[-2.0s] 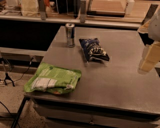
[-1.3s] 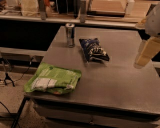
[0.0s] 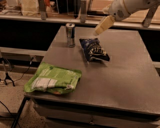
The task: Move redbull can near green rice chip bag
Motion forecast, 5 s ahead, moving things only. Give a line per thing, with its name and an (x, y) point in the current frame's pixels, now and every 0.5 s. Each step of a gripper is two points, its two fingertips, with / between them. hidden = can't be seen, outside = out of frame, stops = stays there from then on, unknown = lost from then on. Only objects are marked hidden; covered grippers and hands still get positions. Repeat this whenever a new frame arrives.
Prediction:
robot gripper: (94, 34)/(103, 11) (85, 32)/(96, 15) (76, 33)/(86, 19) (74, 34)/(84, 19) (70, 37)/(79, 18) (70, 38)/(79, 20) (68, 40)/(76, 22) (66, 40)/(74, 22) (64, 39)/(72, 22) (62, 36)/(68, 24) (60, 33)/(64, 26)

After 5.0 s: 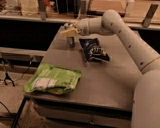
redbull can: (70, 34) (69, 34) (69, 34) (68, 34) (66, 34) (66, 42) (65, 50) (64, 52) (64, 54) stops
robot gripper: (60, 33)/(64, 26) (61, 33)/(64, 26) (60, 33)/(63, 26) (58, 33)/(61, 25) (56, 32)/(58, 24) (54, 41)/(57, 33) (54, 51)/(56, 41) (53, 53)/(56, 42) (52, 56)/(56, 42) (56, 62)/(61, 37) (60, 56)/(67, 26)

